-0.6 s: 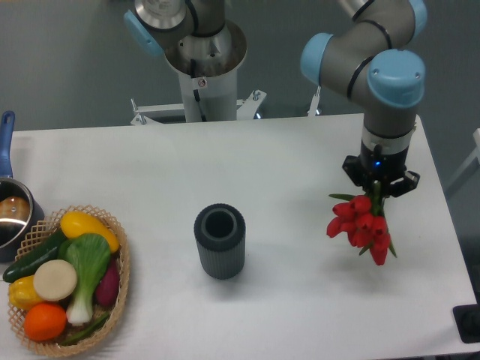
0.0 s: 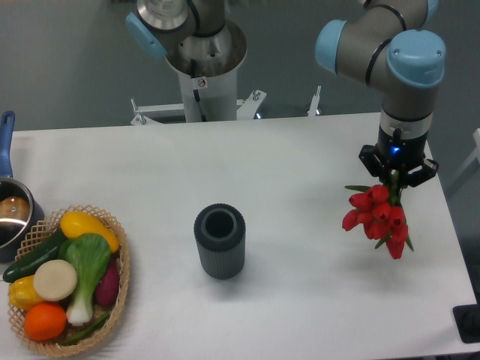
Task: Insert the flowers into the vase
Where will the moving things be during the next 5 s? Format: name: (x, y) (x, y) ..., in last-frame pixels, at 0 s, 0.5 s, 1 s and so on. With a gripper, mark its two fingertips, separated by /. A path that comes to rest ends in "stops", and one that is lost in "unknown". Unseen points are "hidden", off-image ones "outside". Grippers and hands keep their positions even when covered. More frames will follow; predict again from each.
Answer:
red tulip bouquet: (380, 214) (347, 228) (320, 230) (315, 192) (279, 166) (234, 169) (216, 182) (205, 202) (193, 215) (198, 217) (215, 208)
dark gray ribbed vase: (220, 241) (220, 241) (220, 241) (220, 241) (220, 241) (220, 241) (220, 241) (220, 241) (216, 238) (213, 229) (219, 230)
gripper: (395, 189)/(395, 189) (362, 213)/(362, 213) (324, 225)/(324, 225) (328, 188)/(328, 188) (282, 172)/(280, 170) (232, 176)/(230, 173) (224, 187)/(221, 184) (217, 205)/(214, 202) (204, 219)/(200, 214) (210, 222)/(201, 213) (233, 218)/(202, 188)

